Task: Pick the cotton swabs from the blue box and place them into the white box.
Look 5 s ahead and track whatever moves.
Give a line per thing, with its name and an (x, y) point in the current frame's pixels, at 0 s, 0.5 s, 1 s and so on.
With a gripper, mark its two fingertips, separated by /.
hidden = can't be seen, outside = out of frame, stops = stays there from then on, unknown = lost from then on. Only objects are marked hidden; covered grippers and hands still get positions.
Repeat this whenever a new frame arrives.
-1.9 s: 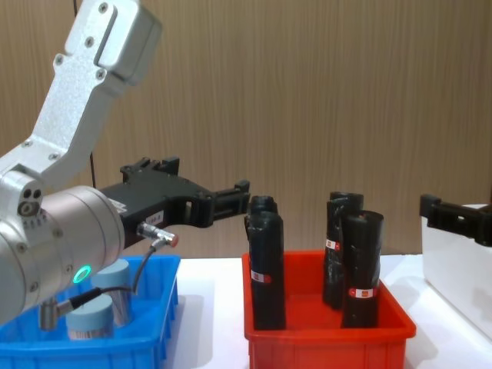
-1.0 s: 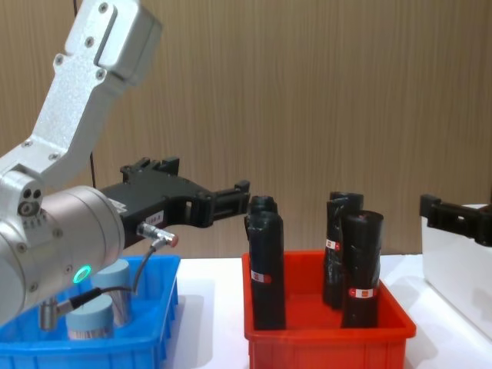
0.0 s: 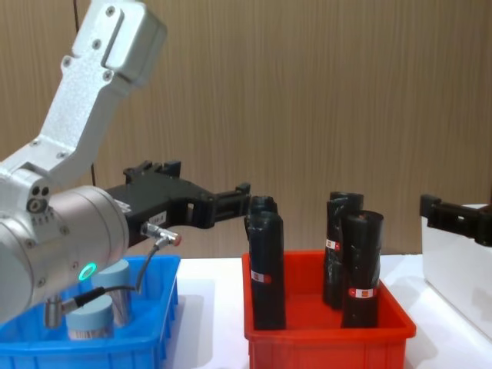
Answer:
clear cotton swab jar with blue lid: (91, 331) (91, 331) (91, 331) (91, 331) (91, 331) (91, 331) (91, 331) (96, 327) (112, 301) (141, 243) (203, 195)
left gripper: (176, 171)/(246, 198) (133, 202)/(203, 224) (90, 232)/(160, 250) (47, 263)/(117, 276) (39, 282)/(106, 292) (42, 295)/(106, 305) (58, 301)/(115, 310) (79, 297)/(124, 304) (97, 266)/(138, 274) (126, 204)/(167, 214) (188, 155)/(228, 163)

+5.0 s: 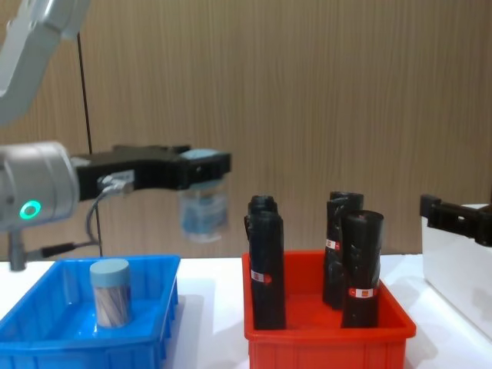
clear cotton swab jar with blue lid: (203, 195) (259, 165) (288, 158) (296, 156) (301, 155) stops
left gripper: (188, 155)/(228, 163) (243, 122)/(282, 127) (277, 114)/(312, 117) (290, 114)/(323, 116) (297, 113)/(328, 115) stops
right gripper: (424, 206)/(490, 194) (424, 206)/(490, 194) (424, 206)/(490, 194) (424, 206)/(490, 194) (413, 208)/(481, 190) (386, 203)/(452, 184) (354, 193)/(415, 177) (321, 183)/(377, 170) (298, 175)/(354, 165) (282, 171)/(338, 161) (275, 170)/(329, 161)

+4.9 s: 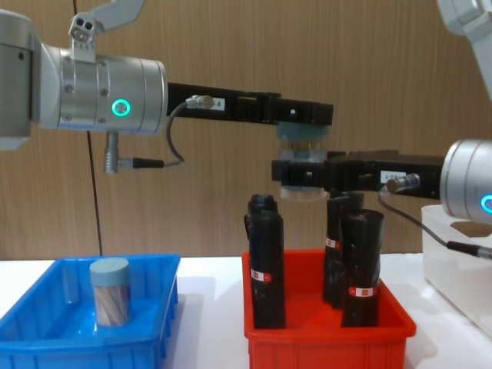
clear cotton swab jar with blue lid: (302, 155) (300, 155) (298, 155) (317, 157) (337, 160) (415, 157) hidden hidden hidden hidden hidden
left gripper: (299, 111)/(330, 115) (293, 111)/(332, 115) (286, 111)/(334, 115) (279, 110)/(335, 115) (273, 110)/(336, 115) stops
right gripper: (275, 171)/(331, 161) (275, 168)/(324, 160) (274, 165)/(317, 159) (294, 168)/(336, 162) (314, 172)/(355, 165) (392, 169)/(432, 164) outside outside outside outside outside

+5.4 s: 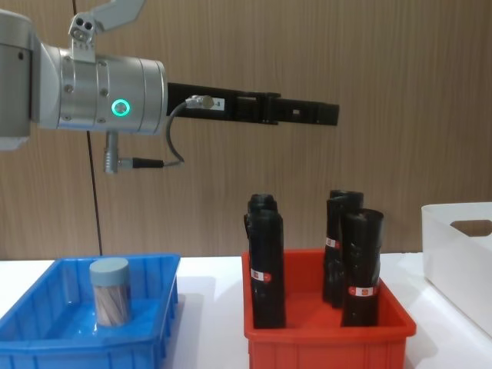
left gripper: (273, 110)/(336, 115) (272, 111)/(335, 116) (260, 131)/(322, 141) (243, 149)/(301, 166) (219, 158)/(280, 180) (192, 165)/(259, 191) (177, 168)/(247, 195) stops
right gripper: outside outside outside (477, 217)/(490, 205) (459, 213)/(490, 202) (435, 209)/(490, 197) (425, 207)/(490, 194) (424, 208)/(490, 195) (424, 211)/(490, 197) (417, 221)/(480, 206) (397, 222)/(453, 213)

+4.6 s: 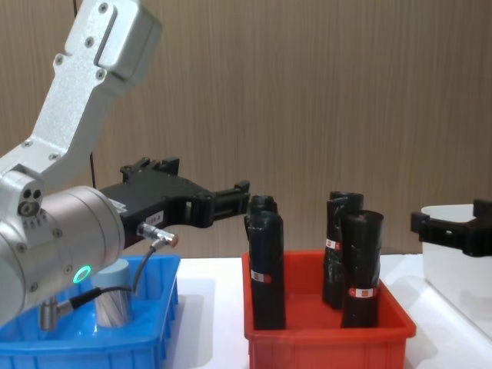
black garbage bag roll: (361, 274) (361, 274) (361, 274) (361, 274) (361, 274) (361, 274) (362, 273) (363, 262) (380, 198) (425, 166) (470, 135)
right gripper: (415, 223)/(477, 208) (393, 222)/(447, 214) (377, 220)/(427, 214) (360, 217)/(407, 214) (347, 218)/(393, 216) (341, 225)/(382, 223) (340, 233)/(372, 228) (344, 220)/(376, 215) (354, 145)/(388, 145) (401, 113)/(431, 113) (449, 81)/(475, 82)

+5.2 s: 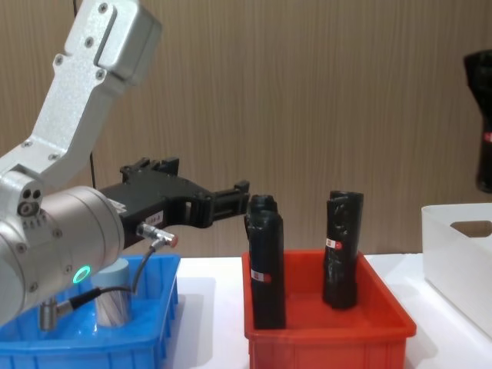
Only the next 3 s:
right gripper: (467, 68)/(490, 69) outside outside outside (490, 133)/(490, 127) (467, 160)/(490, 152) (444, 187)/(490, 176)

